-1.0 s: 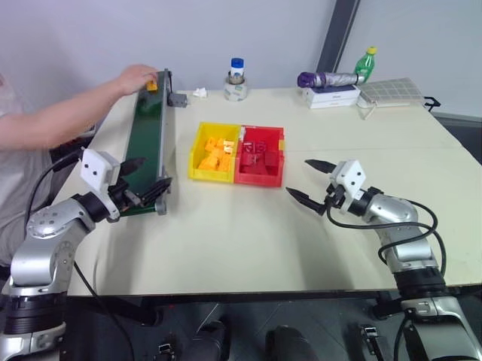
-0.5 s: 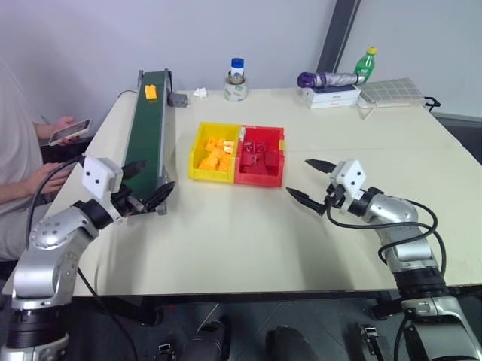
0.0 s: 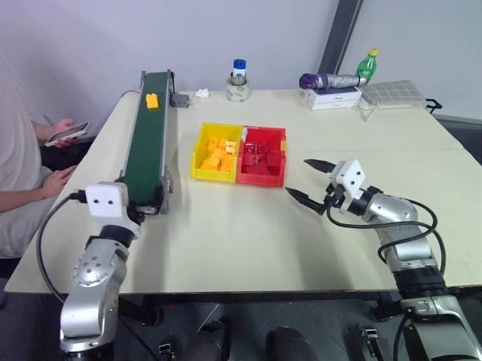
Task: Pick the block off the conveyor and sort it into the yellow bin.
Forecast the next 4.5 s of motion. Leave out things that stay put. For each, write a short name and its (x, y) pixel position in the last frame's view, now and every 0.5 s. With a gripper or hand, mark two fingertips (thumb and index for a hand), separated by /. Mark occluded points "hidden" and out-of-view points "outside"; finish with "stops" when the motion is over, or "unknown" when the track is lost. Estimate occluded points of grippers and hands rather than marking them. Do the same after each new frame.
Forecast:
yellow toy block: (152, 101) (151, 111) (150, 122) (147, 134) (147, 140) (150, 138) (153, 136) (200, 122) (215, 145) (209, 144)
left gripper: (123, 179)/(160, 185) (123, 181)/(161, 185) (114, 180)/(153, 180) (115, 165)/(152, 164) (117, 153)/(148, 152) (129, 145)/(154, 144) (141, 138)/(160, 136) (190, 123)/(207, 122) (195, 121)/(227, 123) (178, 129)/(206, 145)
hand on the right: (73, 121)/(73, 141) (75, 120)/(76, 140) (77, 119)/(77, 139) (76, 119)/(76, 139) (77, 119)/(76, 139) (78, 119)/(78, 138) (80, 118)/(80, 138) (83, 117)/(82, 136) (81, 117)/(81, 137) (73, 121)/(72, 141)

